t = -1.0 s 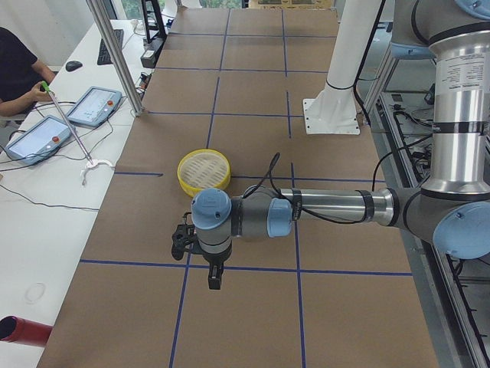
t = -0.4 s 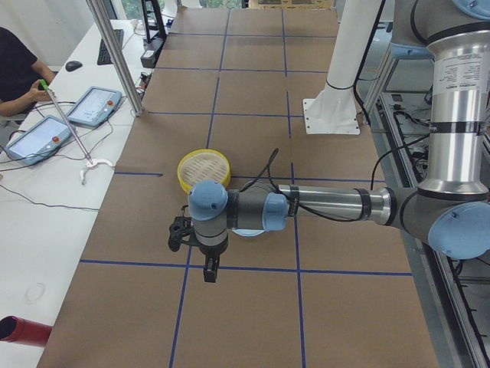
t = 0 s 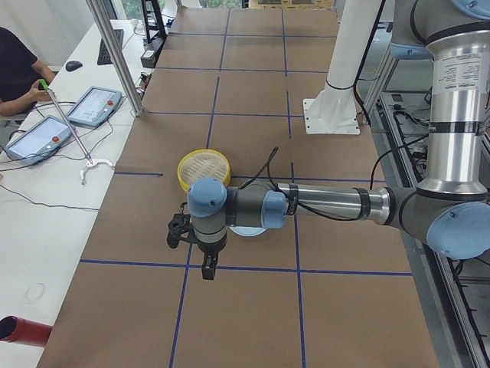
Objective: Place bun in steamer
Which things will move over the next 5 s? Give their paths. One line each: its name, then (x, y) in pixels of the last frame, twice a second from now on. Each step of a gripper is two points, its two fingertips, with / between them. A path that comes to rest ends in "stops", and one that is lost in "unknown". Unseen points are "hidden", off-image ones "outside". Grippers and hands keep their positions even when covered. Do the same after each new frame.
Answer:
pale white bun: hidden (245, 210) (245, 210) (245, 210) (245, 210) (245, 210) (245, 210) (245, 210) (245, 210) (245, 208) (244, 197)
black robot gripper: (207, 279)/(211, 265) (200, 239)/(203, 227) (215, 201)/(218, 191) (229, 210)/(231, 200) (240, 216)/(241, 206) (243, 219)/(243, 208) (243, 219)/(243, 208) (243, 218)/(243, 209) (243, 214)/(243, 208) (243, 212)/(243, 206) (242, 201)/(243, 196)

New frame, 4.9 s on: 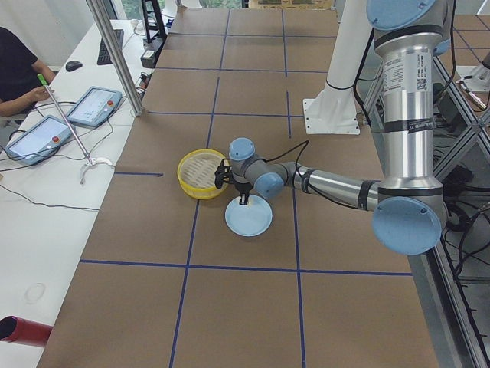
pale white bun: (246, 201) (231, 177) (215, 162) (202, 151) (201, 161) (201, 171) stops
black robot gripper: (243, 205)/(244, 199) (230, 180)/(231, 174) (214, 164)/(215, 159) (201, 153)/(202, 148) (200, 163)/(201, 158) (199, 174)/(201, 169) (195, 170)/(197, 164) (192, 175)/(194, 167) (194, 215)/(196, 205) (195, 254)/(198, 243) (202, 272)/(205, 259)

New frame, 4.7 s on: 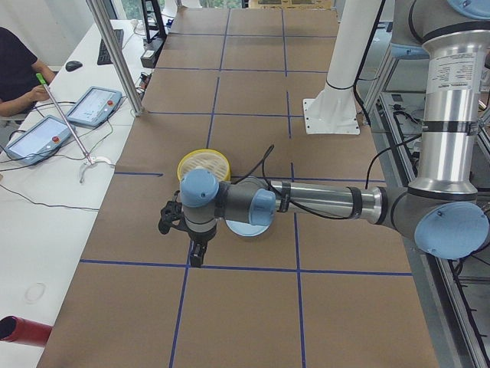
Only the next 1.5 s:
black robot gripper: (196, 267)/(199, 255) (205, 274)/(208, 261) (214, 281)/(216, 268) (222, 287)/(224, 274)

